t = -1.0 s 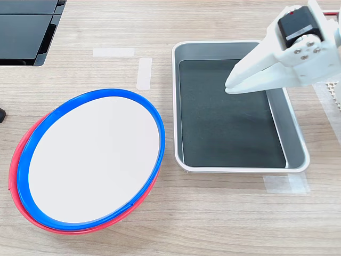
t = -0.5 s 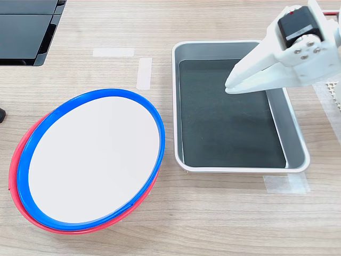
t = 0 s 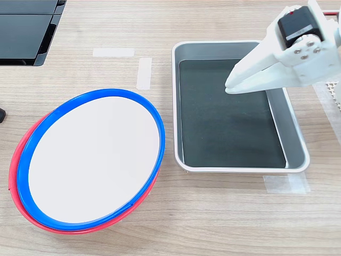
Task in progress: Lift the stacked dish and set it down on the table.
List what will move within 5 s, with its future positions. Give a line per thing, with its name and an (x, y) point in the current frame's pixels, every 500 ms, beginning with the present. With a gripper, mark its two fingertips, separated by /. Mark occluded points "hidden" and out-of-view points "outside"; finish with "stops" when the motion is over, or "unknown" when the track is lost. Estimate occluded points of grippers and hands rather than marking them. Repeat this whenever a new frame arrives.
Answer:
white bowl with blue rim: (91, 159) (91, 159) (91, 159) (91, 159) (87, 154) (69, 129) (61, 95) (89, 42) (102, 51) (105, 57) (108, 58)
gripper: (229, 50)/(229, 51) (229, 55)/(229, 55) (218, 59)/(223, 67) (165, 93)/(181, 102) (145, 133)/(157, 136) (135, 117)/(136, 117) (125, 42)/(126, 43) (138, 14)/(138, 14) (138, 30)/(139, 30) (137, 39)/(140, 40) (163, 20)/(169, 23)

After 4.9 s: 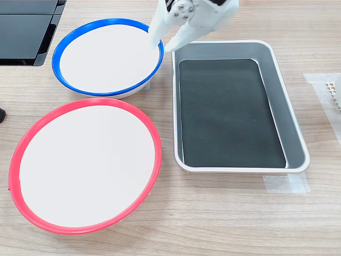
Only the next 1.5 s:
gripper: (152, 27)/(159, 30) outside (227, 43)/(227, 43) (229, 53)/(229, 53)

